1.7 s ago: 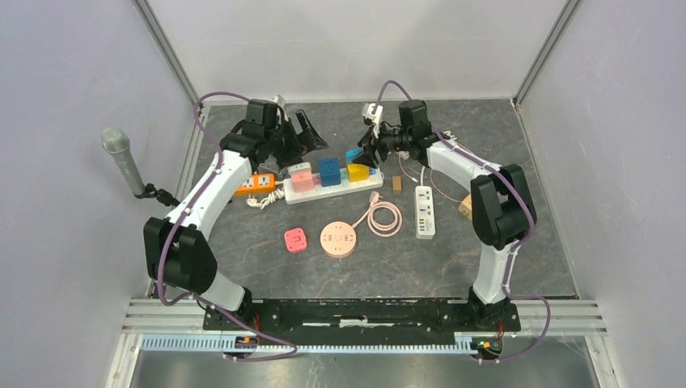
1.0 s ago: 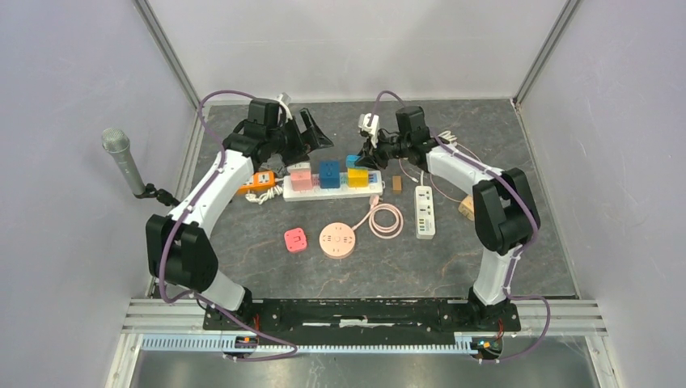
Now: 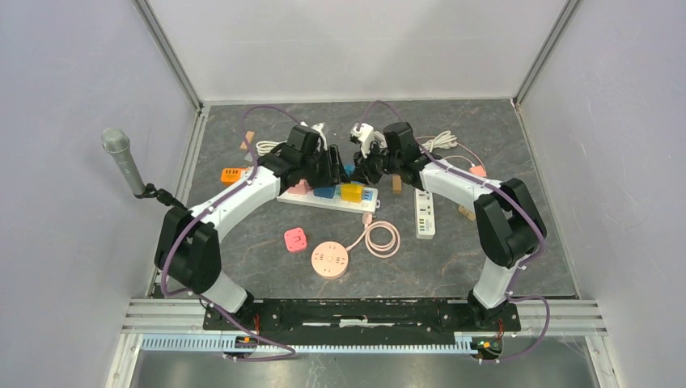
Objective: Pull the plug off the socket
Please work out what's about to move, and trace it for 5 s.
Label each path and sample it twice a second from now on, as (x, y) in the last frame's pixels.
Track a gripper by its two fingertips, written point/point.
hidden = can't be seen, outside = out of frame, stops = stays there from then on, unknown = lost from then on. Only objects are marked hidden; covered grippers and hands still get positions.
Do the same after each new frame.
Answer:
long white power strip: (327, 196) (327, 196) (327, 196) (327, 196) (327, 196) (334, 192) (344, 185) (349, 186) (349, 195) (347, 201) (347, 201)
light blue flat plug: (350, 174) (351, 173) (352, 173) (353, 173) (354, 172) (359, 162) (368, 148) (374, 139) (375, 161) (374, 174) (373, 160)
yellow cube plug: (352, 192) (352, 192) (352, 192) (352, 192) (354, 191) (359, 183) (367, 173) (374, 174) (373, 187) (373, 197) (373, 197)
dark blue cube plug: (325, 184) (325, 184) (325, 184) hidden hidden hidden (341, 172) (346, 173) (345, 182) (345, 189) (345, 190)
pink cube plug: (297, 182) hidden hidden hidden hidden hidden hidden (319, 175) (319, 180) stops
robot's left gripper: (334, 183)/(349, 180) (338, 186)/(350, 185) (341, 189)/(351, 189) (340, 189)/(349, 189) (340, 188)/(348, 188) (340, 187)/(348, 187) (335, 184)/(346, 184) (332, 171)/(347, 171) (320, 160)/(339, 158) (317, 159)/(336, 157) (301, 156)/(326, 151)
robot's right gripper: (351, 176)/(353, 173) (352, 176)/(354, 173) (352, 176)/(354, 174) (352, 176)/(354, 174) (353, 174)/(355, 172) (354, 170)/(356, 168) (370, 143)/(373, 141) (374, 140)/(378, 138) (376, 155)/(379, 154) (373, 179)/(376, 178) (370, 159)/(374, 159)

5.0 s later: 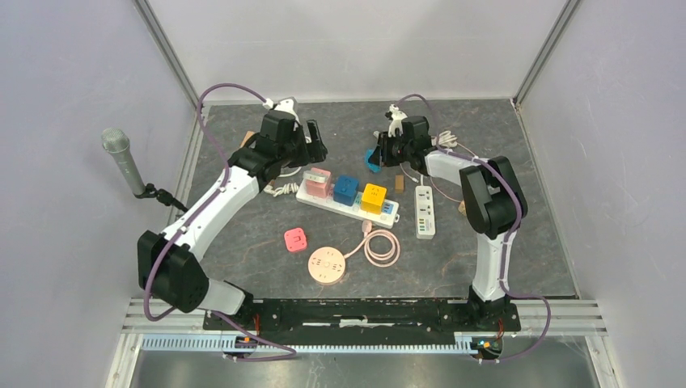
robot's left gripper: (299, 155)/(325, 150) (289, 154)/(317, 147) (296, 151)/(322, 145) (325, 163)/(345, 159) (342, 178)/(357, 178) (341, 181)/(354, 183) stops
robot's right gripper: (369, 160)/(374, 159) (376, 151)/(398, 148) (382, 150)/(405, 141) (365, 194)/(376, 176) (371, 206)/(378, 189) stops

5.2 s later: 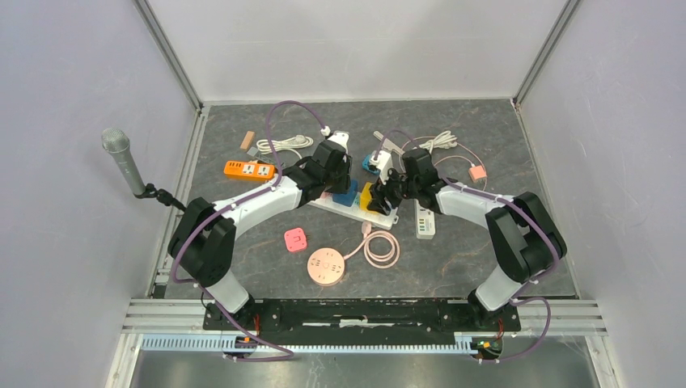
yellow cube plug: (372, 197) (374, 184) (395, 165) (440, 167) (456, 177) (455, 172) (453, 165) stops
robot's left gripper: (340, 184)/(350, 185) (340, 183)/(350, 185) (338, 182)/(352, 185) (332, 151)/(361, 157) (302, 149)/(333, 152) (288, 152)/(318, 149) (280, 151)/(310, 145) (276, 162)/(303, 155) (278, 171)/(302, 164) (270, 175)/(294, 166) (279, 188)/(301, 180)
robot's right gripper: (367, 206)/(375, 192) (365, 192)/(374, 177) (387, 167)/(402, 156) (447, 167)/(468, 167) (451, 175)/(471, 174) (441, 169)/(468, 167) (414, 150)/(439, 145) (356, 183)/(370, 166) (327, 187)/(337, 165) (316, 184)/(322, 172) (314, 172)/(318, 166)

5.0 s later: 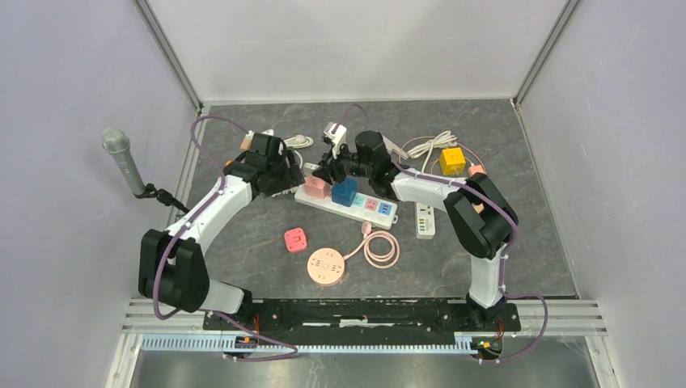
small white plug: (314, 170) (314, 168) (314, 168) (315, 161) (326, 143) (342, 137) (345, 153) (340, 164) stops
robot's left gripper: (281, 188)/(303, 180) (293, 186)/(309, 180) (297, 187)/(310, 181) (300, 186)/(310, 181) (301, 185)/(311, 180) (292, 169)/(317, 161) (278, 158)/(306, 151) (279, 160)/(306, 153) (291, 166)/(317, 159) (300, 179)/(324, 172) (304, 186)/(325, 180)
robot's right gripper: (313, 173)/(317, 166) (311, 169)/(312, 167) (312, 168)/(314, 165) (313, 167)/(315, 165) (319, 139)/(321, 137) (349, 125)/(352, 124) (343, 152)/(345, 151) (336, 146)/(350, 140) (346, 151)/(361, 138) (338, 192)/(348, 172) (342, 200)/(351, 180)

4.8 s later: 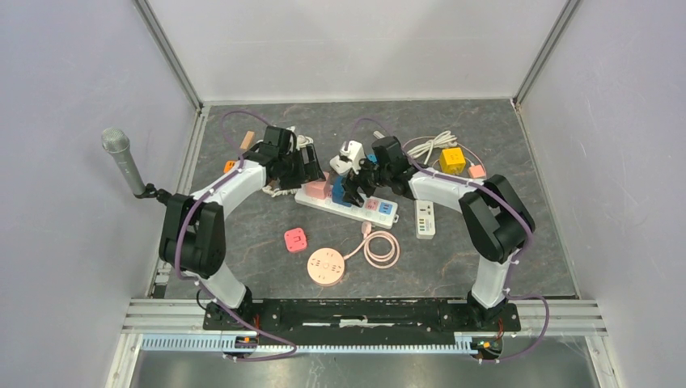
dark blue cube plug: (344, 191) (344, 191) (344, 191) (343, 191) (342, 191) (342, 191) (342, 191) (342, 190) (340, 187) (350, 169) (398, 160)
robot's right gripper: (343, 199)/(352, 179) (340, 199)/(346, 184) (340, 199)/(347, 183) (339, 200)/(346, 184) (338, 199)/(345, 184) (338, 197)/(345, 183) (337, 199)/(344, 184) (338, 198)/(344, 183) (336, 196)/(343, 181) (336, 177)/(345, 160) (397, 155)/(416, 148)

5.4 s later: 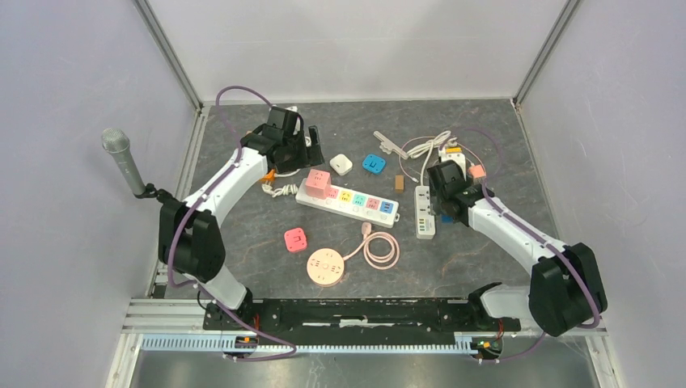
dark blue cube plug: (451, 211) (460, 228) stops
robot's left gripper: (297, 168)/(323, 162) (292, 163)/(319, 157) (292, 166)/(319, 161) (301, 175)/(327, 171) (307, 187)/(329, 190) stops
robot's right gripper: (442, 206)/(463, 205) (452, 226)/(473, 226) (431, 201)/(462, 200) (381, 187)/(401, 180) (366, 201)/(387, 192) (375, 207)/(395, 199) (374, 205)/(393, 198) (374, 203)/(389, 196) stops

